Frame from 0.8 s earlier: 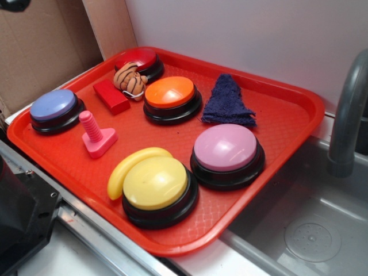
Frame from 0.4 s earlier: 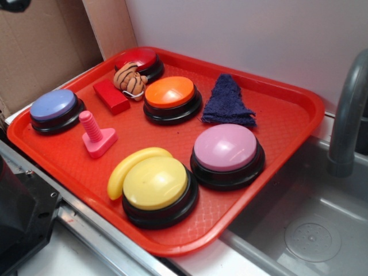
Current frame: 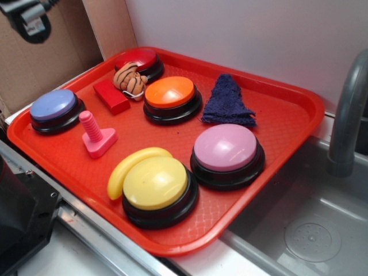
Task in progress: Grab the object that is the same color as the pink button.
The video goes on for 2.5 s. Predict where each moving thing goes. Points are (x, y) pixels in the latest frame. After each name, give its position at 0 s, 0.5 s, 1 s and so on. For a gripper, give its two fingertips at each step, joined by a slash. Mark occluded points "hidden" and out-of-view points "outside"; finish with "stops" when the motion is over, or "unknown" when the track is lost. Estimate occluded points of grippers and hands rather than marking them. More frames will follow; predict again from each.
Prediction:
pink toy bolt: (97, 136) (97, 136) (97, 136) (97, 136) (96, 133) (94, 129)
robot's right gripper: (19, 11)/(38, 26) (63, 45)/(69, 68) (80, 84)/(84, 111) (92, 104)/(96, 131) (92, 115)/(95, 132) (88, 103)/(92, 116)

